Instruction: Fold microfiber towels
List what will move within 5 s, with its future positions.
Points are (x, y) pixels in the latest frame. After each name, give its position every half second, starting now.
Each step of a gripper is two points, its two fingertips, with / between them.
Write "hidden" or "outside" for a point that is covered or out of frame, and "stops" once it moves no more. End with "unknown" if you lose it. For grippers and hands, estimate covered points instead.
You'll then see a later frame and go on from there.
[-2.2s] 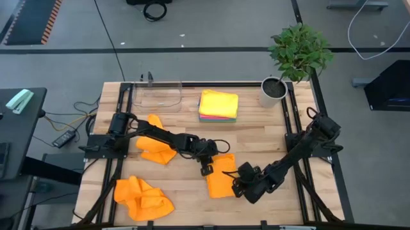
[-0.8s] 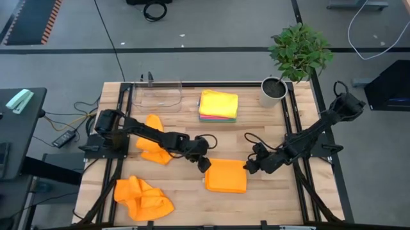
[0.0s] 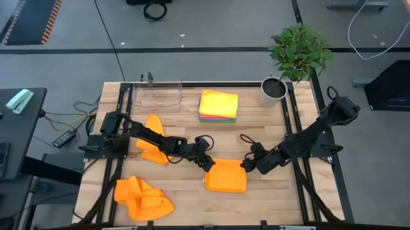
orange microfiber towel: (225, 176) (224, 175) (223, 174) (222, 132) (215, 171) (213, 175) (211, 179) (209, 181) (206, 185) stops
robot's left gripper: (206, 159)/(212, 165) (205, 162)/(207, 164) (207, 160)/(207, 161) (208, 133)/(208, 133) (196, 183)/(196, 183) (193, 190)/(193, 192) (197, 177)/(197, 184) (201, 188)/(201, 189) (196, 201)/(196, 201) (181, 177)/(185, 180) (180, 177)/(187, 180)
robot's right gripper: (240, 164)/(246, 162) (242, 162)/(243, 162) (238, 159)/(238, 159) (237, 134)/(237, 134) (231, 186)/(231, 184) (236, 196)/(239, 187) (232, 173)/(237, 171) (228, 176)/(235, 175) (221, 174)/(227, 173) stops

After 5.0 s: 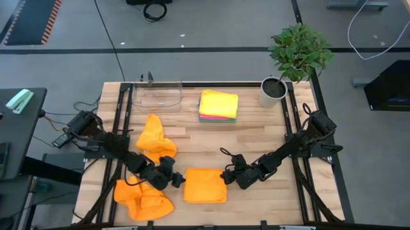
orange microfiber towel: (205, 185) (206, 185) (206, 182) (209, 163) (214, 135) (216, 117) (218, 102) stops
robot's left gripper: (180, 177)/(187, 180) (189, 177)/(196, 180) (191, 177)/(193, 178) (199, 158)/(199, 158) (205, 124)/(205, 124) (211, 100)/(211, 100) (205, 96)/(206, 97) (203, 95)/(207, 96) (204, 87)/(210, 91) (210, 102)/(211, 102) (209, 104)/(209, 104)
robot's right gripper: (222, 176)/(228, 174) (221, 176)/(227, 174) (224, 173)/(224, 172) (222, 159)/(222, 159) (232, 118)/(232, 118) (239, 96)/(239, 96) (234, 95)/(234, 95) (234, 95)/(235, 95) (234, 89)/(239, 88) (226, 113)/(231, 109) (231, 116)/(234, 111)

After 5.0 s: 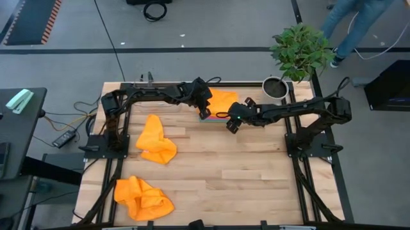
orange microfiber towel: (155, 141) (155, 141) (155, 141) (155, 141) (155, 141) (155, 141) (155, 141) (155, 142) (174, 155) (196, 174) (192, 183)
robot's left gripper: (209, 104)/(209, 104) (209, 104)/(209, 104) (207, 105)/(207, 105) (207, 105)/(207, 105) (207, 105)/(207, 105) (207, 99)/(208, 100) (188, 123)/(188, 125) (156, 134)/(156, 144) (176, 148)/(176, 150) (195, 176)/(194, 177) (193, 182)/(190, 188)
robot's right gripper: (231, 116)/(234, 111) (233, 114)/(233, 114) (236, 114)/(236, 113) (231, 113)/(234, 110) (233, 119)/(233, 119) (235, 113)/(235, 113) (228, 113)/(228, 113) (221, 129)/(221, 129) (224, 148)/(224, 148) (225, 150)/(226, 149) (209, 159)/(212, 156)

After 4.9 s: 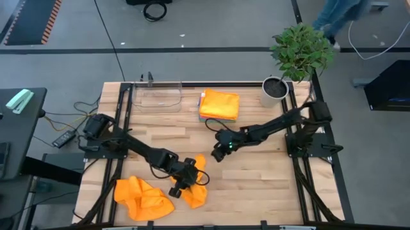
orange microfiber towel: (192, 183) (192, 183) (191, 184) (190, 186) (190, 186) (190, 187) (190, 191) (187, 192) (190, 190) (194, 186) (199, 183)
robot's left gripper: (193, 182)/(191, 187) (192, 179)/(189, 190) (185, 164)/(185, 173) (192, 154)/(193, 163) (193, 154)/(193, 162) (193, 161)/(193, 161) (175, 185)/(175, 185) (159, 208)/(159, 208) (151, 214)/(151, 214) (152, 213)/(152, 213) (164, 203)/(164, 203)
robot's right gripper: (212, 155)/(215, 152) (201, 161)/(206, 156) (195, 163)/(198, 159) (196, 162)/(196, 162) (195, 162)/(195, 162) (194, 163)/(194, 163) (198, 168)/(199, 161) (191, 178)/(190, 170) (196, 184)/(195, 180) (206, 172)/(206, 172) (229, 163)/(229, 162)

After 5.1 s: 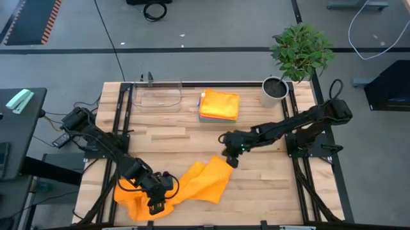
orange microfiber towel: (200, 182) (200, 182) (201, 181) (205, 167) (212, 136) (213, 149) (210, 175) (211, 173) (212, 170) stops
robot's left gripper: (165, 202)/(165, 202) (166, 201)/(166, 201) (166, 200)/(166, 201) (173, 189)/(173, 189) (171, 120)/(171, 120) (171, 179)/(171, 180) (173, 181)/(173, 181) (171, 171)/(171, 172) (174, 162)/(174, 162) (169, 159)/(171, 162) (182, 165)/(183, 166)
robot's right gripper: (223, 157)/(224, 155) (215, 158)/(217, 153) (214, 161)/(215, 158) (230, 137)/(230, 137) (259, 100)/(259, 100) (254, 171)/(254, 171) (249, 180)/(249, 180) (251, 163)/(251, 163) (249, 155)/(249, 155) (248, 156)/(250, 153) (248, 172)/(250, 170)

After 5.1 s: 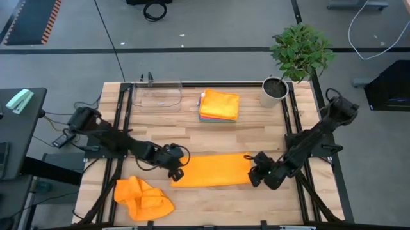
orange microfiber towel: (212, 169) (215, 166) (222, 162) (223, 162) (229, 169) stops
robot's left gripper: (182, 165)/(182, 165) (185, 170)/(185, 171) (196, 162)/(196, 163) (189, 178)/(189, 178) (196, 193)/(196, 194) (213, 198)/(209, 203) (207, 196)/(200, 201) (205, 196)/(198, 200) (201, 196)/(198, 199) stops
robot's right gripper: (248, 173)/(249, 173) (253, 161)/(253, 160) (240, 152)/(240, 152) (214, 183)/(214, 183) (229, 193)/(229, 193) (248, 202)/(248, 202) (244, 208)/(244, 208) (229, 212)/(229, 211) (229, 219)/(228, 211) stops

